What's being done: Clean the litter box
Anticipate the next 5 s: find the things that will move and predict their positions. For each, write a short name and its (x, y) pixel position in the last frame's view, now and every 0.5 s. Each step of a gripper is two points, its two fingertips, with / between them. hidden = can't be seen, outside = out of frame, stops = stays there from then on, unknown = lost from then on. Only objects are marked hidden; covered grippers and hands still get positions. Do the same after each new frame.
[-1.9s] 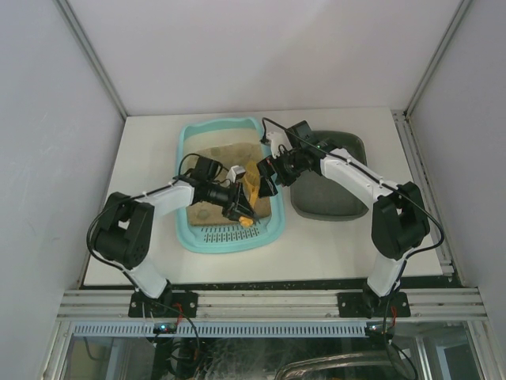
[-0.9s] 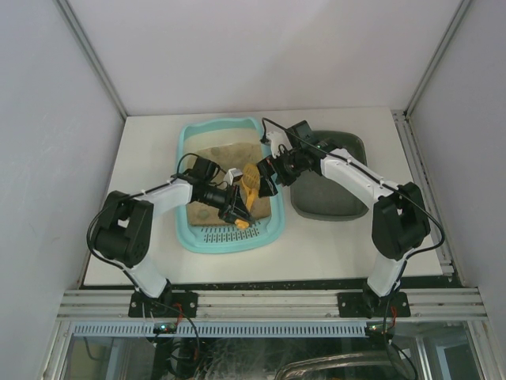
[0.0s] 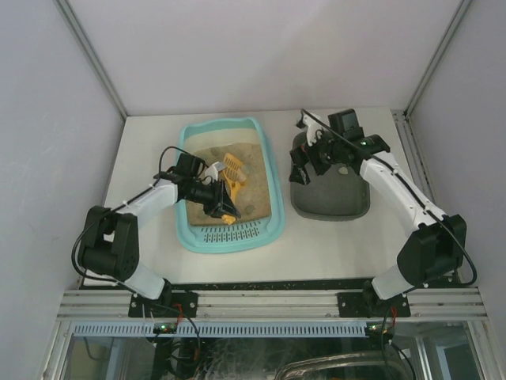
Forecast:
orange slotted litter scoop: (234, 179) (227, 169) (218, 164) (216, 164) (215, 169) (209, 164) (202, 160) (215, 165) (240, 151) (290, 156) (311, 161)
grey-green litter clump: (244, 170) (236, 157) (227, 155) (223, 161) (223, 168) (214, 164) (205, 160) (213, 165) (244, 151) (294, 158) hidden
robot's left gripper: (238, 217)/(240, 216) (236, 211)/(238, 209) (240, 201)/(240, 199) (245, 204)/(244, 203) (243, 209)/(243, 208) (232, 201)/(231, 200) (230, 202)/(228, 202) (242, 211)/(241, 210) (254, 194)/(256, 194) (292, 208)/(295, 208) (306, 200)/(310, 201)
robot's right gripper: (291, 178)/(309, 163) (330, 204)/(353, 192) (341, 208)/(365, 201) (348, 207)/(372, 201) (349, 207)/(374, 202) (349, 209)/(373, 204) (352, 208)/(376, 204) (352, 208)/(377, 204) (354, 208)/(379, 203) (365, 205)/(391, 203) (367, 203)/(394, 201)

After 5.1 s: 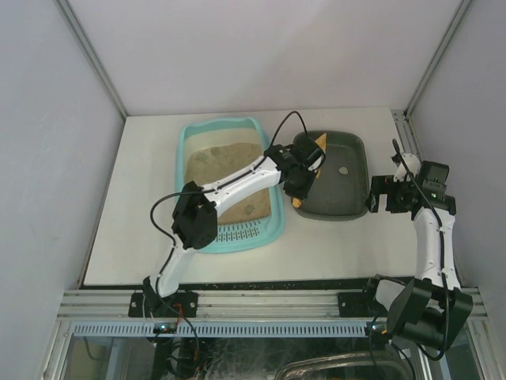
orange slotted litter scoop: (313, 162) (312, 164) (288, 161) (255, 158) (227, 155) (224, 164) (217, 164) (210, 162) (218, 161) (228, 166) (237, 168)
grey-green litter clump: (215, 151) (215, 151) hidden hidden hidden hidden hidden hidden hidden (240, 161) (242, 161)
robot's left gripper: (300, 200)/(304, 202) (290, 197)/(293, 200) (293, 196)/(296, 199) (282, 180)/(286, 182) (237, 193)/(240, 191) (237, 189)/(240, 187) (229, 189)/(232, 187) (211, 189)/(215, 187) (217, 189)/(221, 189) (232, 198)/(236, 197) (237, 201)/(240, 200)
robot's right gripper: (367, 203)/(394, 202) (366, 203)/(393, 201) (364, 202)/(391, 199) (363, 202)/(390, 198) (343, 204)/(366, 196) (298, 224)/(307, 201) (288, 225)/(295, 205) (275, 229)/(283, 210) (272, 228)/(280, 212) (271, 227)/(280, 211) (276, 216)/(286, 200)

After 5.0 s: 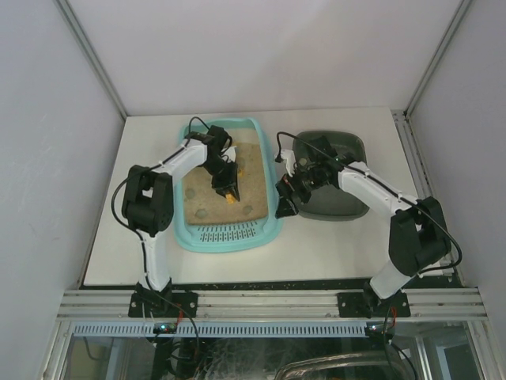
orange slotted litter scoop: (236, 169) (244, 165) (236, 162) (220, 170) (209, 155) (197, 148) (204, 145) (215, 150) (267, 145) (319, 139) (319, 165)
grey-green litter clump: (241, 161) (250, 160) (245, 157) (229, 163) (220, 147) (202, 149) (198, 149) (208, 154) hidden hidden hidden
robot's left gripper: (236, 201)/(239, 200) (249, 204)/(252, 203) (239, 202)/(242, 201) (237, 216)/(238, 215) (237, 196)/(236, 196) (229, 191)/(228, 191) (235, 184)/(234, 183) (242, 188)/(242, 187) (269, 168)/(271, 167) (313, 179)/(316, 180) (296, 200)/(299, 202)
robot's right gripper: (276, 216)/(285, 200) (282, 213)/(292, 199) (288, 207)/(299, 195) (292, 203)/(303, 192) (291, 204)/(302, 193) (292, 205)/(304, 193) (292, 205)/(305, 194) (294, 206)/(307, 195) (352, 168)/(368, 164) (358, 162)/(379, 157) (355, 161)/(377, 154)

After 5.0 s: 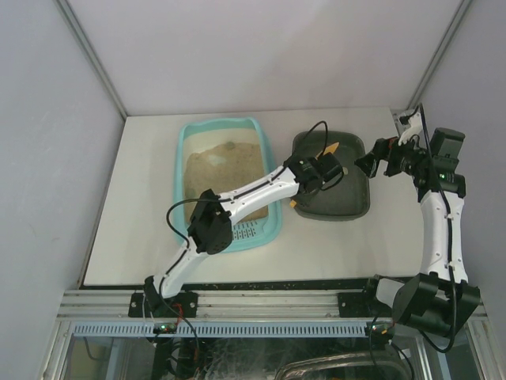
orange slotted litter scoop: (319, 168) (323, 165) (326, 158) (270, 163) (226, 165) (235, 161) (230, 162) (226, 171) (226, 157) (225, 157) (221, 162)
robot's left gripper: (295, 199)/(298, 202) (292, 195)/(295, 197) (295, 189)/(298, 192) (232, 168)/(236, 167) (239, 197)/(241, 195) (249, 185)/(251, 182) (244, 185)/(246, 182) (242, 191)/(243, 188) (242, 172)/(243, 169) (241, 176)/(242, 173) (230, 193)/(233, 191)
robot's right gripper: (355, 161)/(377, 154) (356, 160)/(379, 154) (366, 156)/(391, 154) (309, 170)/(328, 161) (283, 193)/(299, 182) (277, 193)/(293, 182) (272, 186)/(287, 177) (272, 187)/(287, 178) (271, 189)/(286, 179) stops

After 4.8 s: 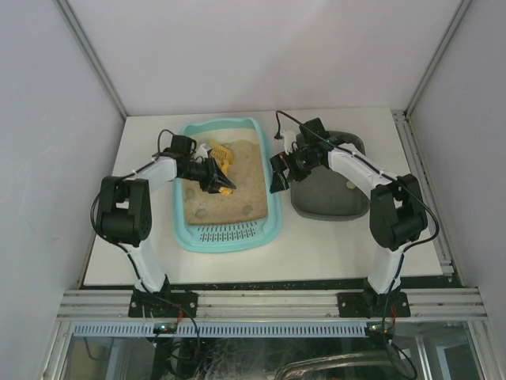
orange slotted litter scoop: (221, 160) (219, 168) (221, 161) (225, 156) (228, 159) (226, 162) (209, 162) (215, 159) (209, 150) (198, 151) (236, 129)
grey-green litter clump: (225, 146) (225, 147) (227, 147) (231, 148) (235, 152) (234, 155) (216, 158) (212, 162) (210, 152) (207, 150) (241, 130)
robot's left gripper: (233, 190)/(235, 188) (228, 199)/(230, 197) (229, 184)/(232, 182) (239, 180)/(241, 178) (242, 186)/(244, 184) (236, 195)/(238, 193) (231, 201)/(233, 200) (241, 201)/(241, 200) (235, 192)/(236, 192) (227, 191)/(228, 190) (251, 179)/(252, 178)
robot's right gripper: (271, 191)/(286, 181) (269, 192)/(284, 182) (268, 193)/(282, 183) (268, 193)/(282, 184) (267, 194)/(282, 184) (268, 196)/(282, 186) (291, 178)/(305, 172) (305, 203)/(322, 190) (326, 206)/(345, 199) (327, 204)/(345, 197) (333, 199)/(353, 192)

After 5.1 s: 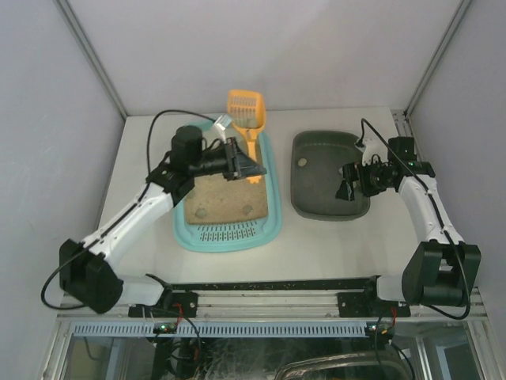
orange slotted litter scoop: (247, 122) (324, 160) (327, 179) (315, 160) (245, 162) (241, 185) (220, 203) (211, 208) (206, 205) (202, 196) (203, 192)
grey-green litter clump: (251, 123) hidden (350, 206) stops
robot's left gripper: (265, 172)/(267, 172) (314, 201)/(317, 202) (305, 210)/(309, 212) (295, 195)/(299, 197) (249, 214)/(254, 213) (252, 219)/(256, 217) (241, 235)/(245, 233) (228, 235)/(232, 232) (229, 230)/(232, 228) (225, 219)/(228, 217) (218, 219)/(222, 218)
robot's right gripper: (337, 196)/(358, 190) (358, 184)/(382, 181) (358, 183)/(381, 181) (355, 183)/(377, 180) (331, 189)/(347, 184) (321, 196)/(336, 189) stops

